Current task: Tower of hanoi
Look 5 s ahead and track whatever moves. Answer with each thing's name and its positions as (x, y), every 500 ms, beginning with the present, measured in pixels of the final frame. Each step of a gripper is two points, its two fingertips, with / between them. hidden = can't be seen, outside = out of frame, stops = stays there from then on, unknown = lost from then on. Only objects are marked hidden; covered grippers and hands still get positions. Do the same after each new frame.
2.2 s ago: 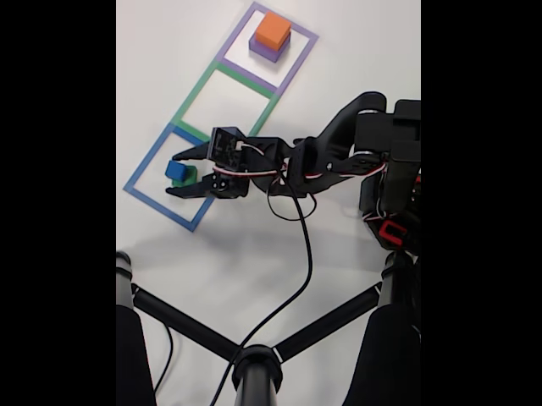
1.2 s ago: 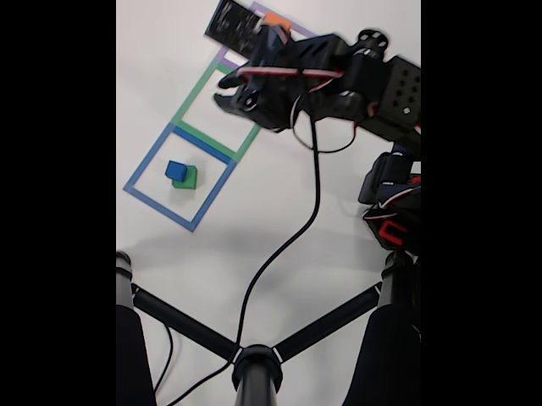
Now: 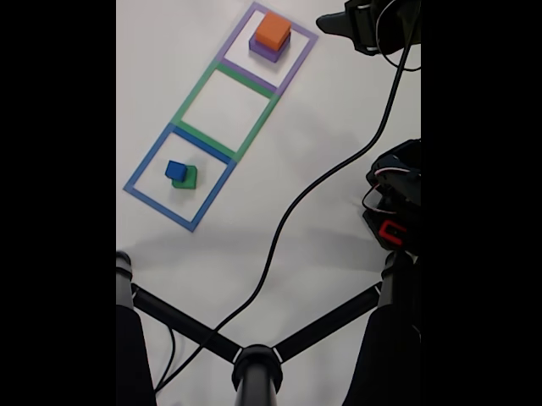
black robot gripper: (322, 19)/(317, 23) (328, 13)/(288, 34) (328, 13)/(273, 41) (321, 15)/(268, 44) (313, 16)/(262, 45) (303, 16)/(253, 47) (293, 13)/(246, 43) (290, 14)/(249, 39) (287, 15)/(252, 35) (284, 14)/(255, 31) (281, 12)/(253, 28)

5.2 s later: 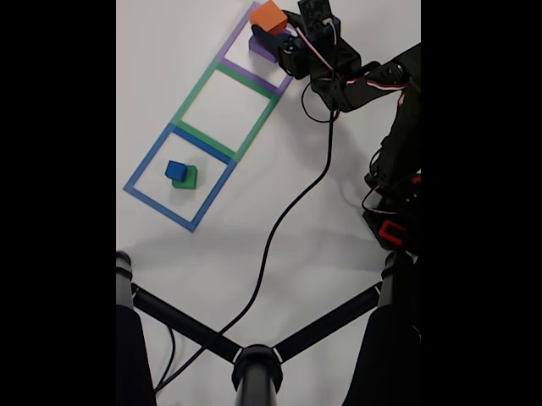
orange cube: (268, 19) (275, 9) (280, 6) (280, 35) (280, 63) (248, 93) (237, 98) (234, 100) (232, 102) (235, 107) (235, 108)
black robot gripper: (280, 11)/(252, 27) (285, 5)/(264, 17) (289, 5)/(272, 16) (287, 32)/(270, 49) (286, 58)/(268, 81) (258, 80)/(236, 107) (247, 85)/(225, 112) (244, 87)/(222, 114) (242, 90)/(221, 116) (240, 92)/(220, 119) (237, 83)/(215, 115)

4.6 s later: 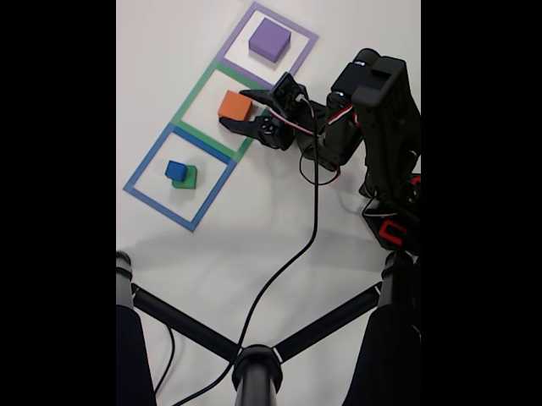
black robot gripper: (240, 92)/(219, 120) (236, 80)/(214, 113) (256, 83)/(242, 104) (275, 88)/(269, 100) (286, 104)/(281, 120) (265, 118)/(255, 150) (228, 130)/(215, 185) (205, 135)/(195, 190) (188, 142)/(179, 197) (178, 149)/(171, 203) (174, 154)/(169, 206)

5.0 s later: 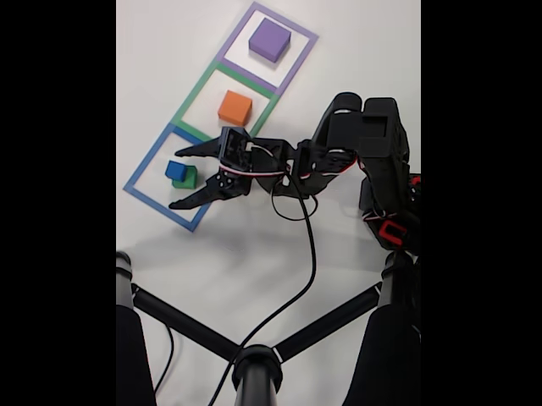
small blue cube: (176, 171) (176, 171) (176, 171) (176, 170) (178, 171) (175, 132) (240, 77) (319, 37) (308, 36) (296, 32) (285, 24)
black robot gripper: (174, 154)/(169, 206) (174, 157)/(168, 202) (174, 158)/(168, 193) (173, 160)/(169, 179) (174, 160)/(170, 179) (172, 121)/(167, 141) (242, 65)/(230, 88) (317, 36)/(305, 49) (310, 32)/(296, 46) (302, 26)/(286, 41) (291, 16)/(275, 31)

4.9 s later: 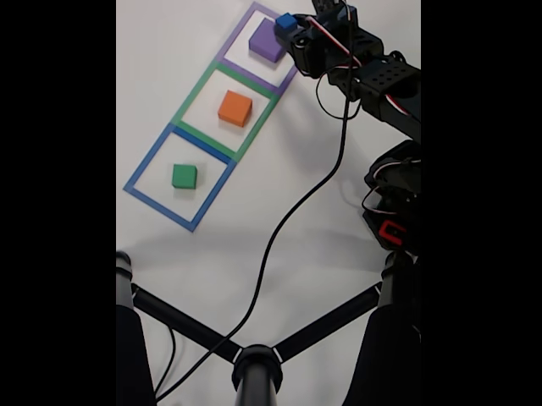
small blue cube: (286, 24) (279, 25) (277, 25) (274, 26) stops
black robot gripper: (292, 16)/(276, 31) (285, 17)/(270, 30) (283, 18)/(267, 31) (281, 18)/(265, 31) (281, 20)/(264, 33) (282, 22)/(250, 41) (289, 22)/(277, 31) (291, 59)/(283, 71) (291, 85)/(286, 97) (261, 99)/(250, 135) (225, 113)/(209, 172)

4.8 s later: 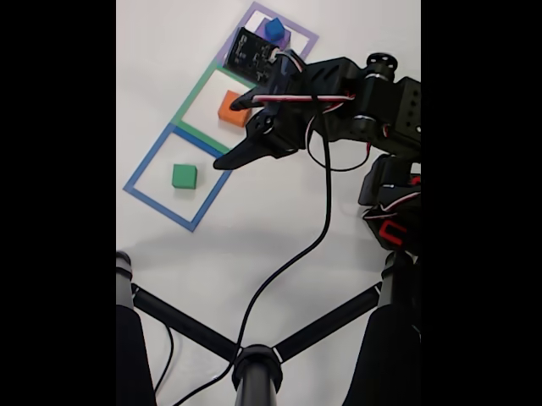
green cube: (185, 177) (185, 177) (185, 177) (185, 177) (185, 177) (185, 176) (185, 176) (189, 168) (211, 132) (232, 96) (260, 63)
black robot gripper: (230, 107)/(213, 166) (217, 123)/(204, 181) (204, 140)/(194, 195) (193, 151)/(186, 205) (186, 156)/(181, 210) (183, 159)/(178, 206) (182, 161)/(177, 196) (186, 156)/(180, 182) (210, 122)/(201, 148) (234, 89)/(222, 115) (264, 59)/(249, 84)

